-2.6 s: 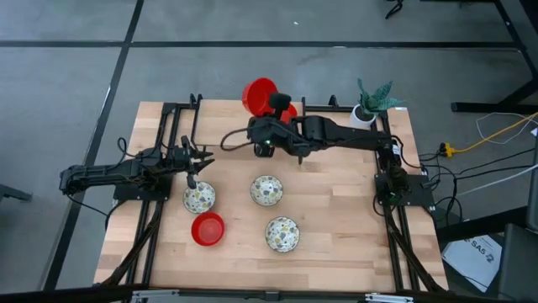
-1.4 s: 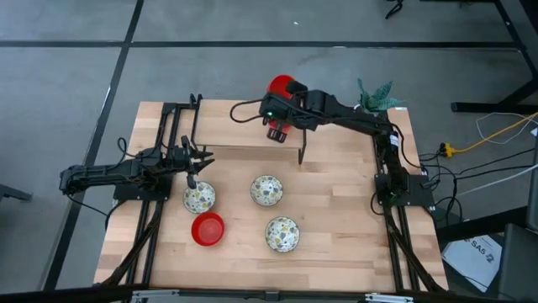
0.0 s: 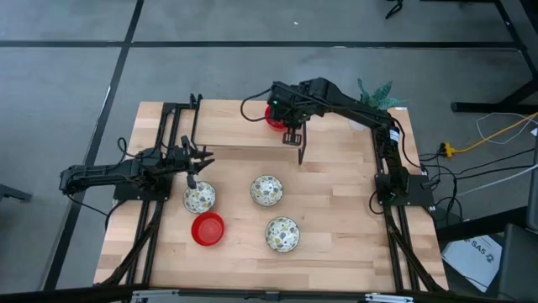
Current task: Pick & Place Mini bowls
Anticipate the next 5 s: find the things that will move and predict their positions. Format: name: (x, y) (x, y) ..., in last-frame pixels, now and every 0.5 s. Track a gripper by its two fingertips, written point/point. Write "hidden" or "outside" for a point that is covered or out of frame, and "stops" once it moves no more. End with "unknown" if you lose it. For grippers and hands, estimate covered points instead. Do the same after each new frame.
robot's right gripper: (287, 121)/(287, 121) (285, 119)/(285, 119) (285, 119)/(285, 116) (285, 119)/(285, 115) (285, 119)/(286, 114) (279, 119)/(279, 116) (279, 110)/(279, 109) (278, 116)/(278, 116) (273, 109)/(274, 108) (257, 123)/(258, 121) (256, 159)/(258, 153)

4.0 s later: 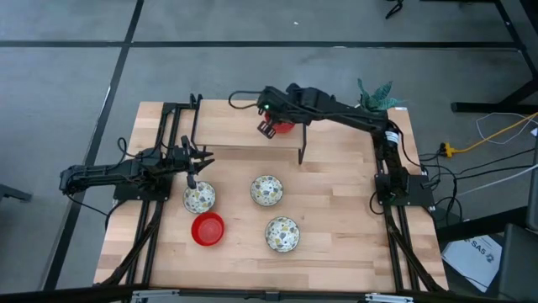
robot's right gripper: (273, 109)/(274, 108) (257, 123)/(258, 121) (256, 159)/(258, 153) (270, 187)/(271, 179) (285, 212)/(285, 202) (286, 215)/(286, 206) (286, 219)/(284, 210) (278, 215)/(276, 205) (301, 220)/(297, 211) (307, 244)/(303, 234) (299, 255)/(296, 246)

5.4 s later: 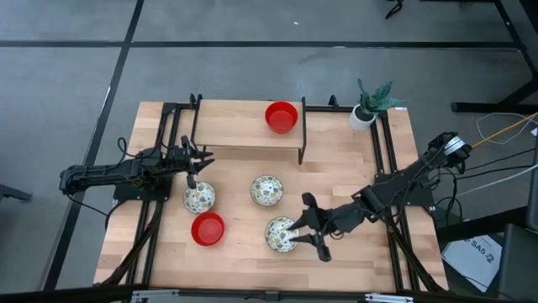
robot's left gripper: (214, 154)/(215, 159) (214, 154)/(215, 160) (214, 163)/(213, 166) (207, 182)/(203, 186) (207, 197)/(203, 201) (198, 226)/(195, 231) (194, 239)/(191, 244) stops
robot's right gripper: (288, 240)/(287, 230) (274, 204)/(275, 195) (271, 186)/(273, 180) (270, 181)/(273, 174) (269, 186)/(271, 179) (273, 207)/(272, 200) (279, 213)/(279, 206) stops

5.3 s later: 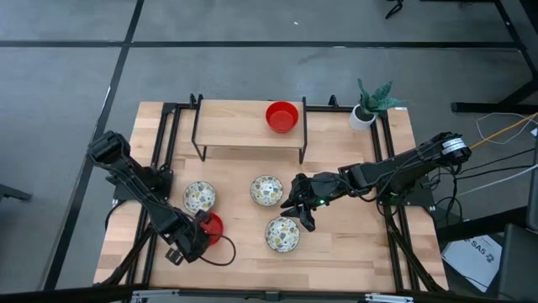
red mini bowl: (207, 229) (210, 226) (209, 226) (210, 225) (211, 223) (219, 222) (240, 215) (250, 171) (260, 139) (269, 121) (272, 113)
robot's left gripper: (201, 240)/(198, 244) (204, 243)/(204, 243) (204, 242)/(202, 245) (205, 240)/(202, 247) (205, 242)/(204, 244) (219, 243)/(219, 243) (243, 231)/(243, 231) (253, 186)/(253, 186) (267, 155)/(267, 155) (272, 134)/(272, 134) (275, 124)/(275, 124)
robot's right gripper: (280, 214)/(279, 206) (280, 214)/(279, 206) (280, 214)/(280, 206) (280, 214)/(280, 206) (280, 214)/(280, 206) (280, 214)/(280, 207) (276, 216)/(276, 208) (276, 220)/(274, 213) (276, 221)/(274, 213) (272, 209)/(271, 201) (268, 179)/(268, 173)

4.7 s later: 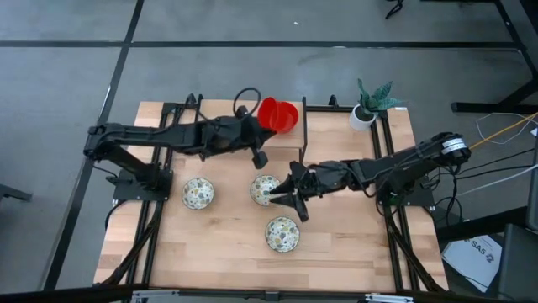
red mini bowl: (272, 114) (272, 111) (272, 108) (273, 106) (277, 107) (278, 105) (278, 110) (280, 113) stops
robot's left gripper: (276, 131)/(276, 131) (273, 122)/(273, 123) (270, 129)/(270, 129) (276, 122)/(276, 122) (279, 129)/(279, 129) (280, 118)/(280, 118) (279, 127)/(279, 127) (281, 125)/(281, 125) (279, 126)/(279, 127) (278, 121)/(278, 127) (279, 125)/(279, 125)
robot's right gripper: (269, 198)/(269, 191) (270, 174)/(271, 168) (270, 157)/(271, 150) (287, 154)/(288, 147) (305, 171)/(305, 163) (306, 169)/(307, 161) stops

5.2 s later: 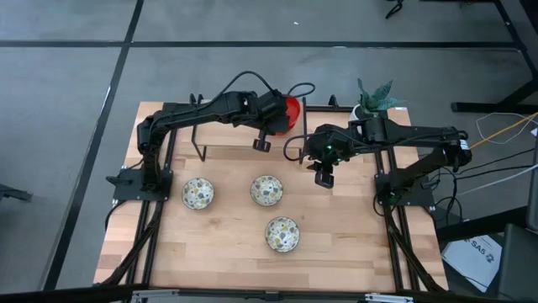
robot's left gripper: (279, 126)/(279, 126) (275, 129)/(275, 129) (275, 129)/(275, 131) (276, 126)/(274, 133) (284, 121)/(283, 129) (281, 129)/(281, 129) (282, 132)/(282, 132) (282, 119)/(282, 119) (260, 143)/(260, 143) (246, 163)/(246, 163) (223, 173)/(223, 173)
robot's right gripper: (307, 166)/(308, 158) (306, 166)/(307, 158) (305, 166)/(306, 158) (305, 166)/(306, 158) (305, 166)/(306, 158) (305, 166)/(306, 158) (305, 166)/(306, 158) (305, 164)/(306, 156) (305, 164)/(306, 156) (307, 167)/(309, 159) (310, 184)/(310, 177)

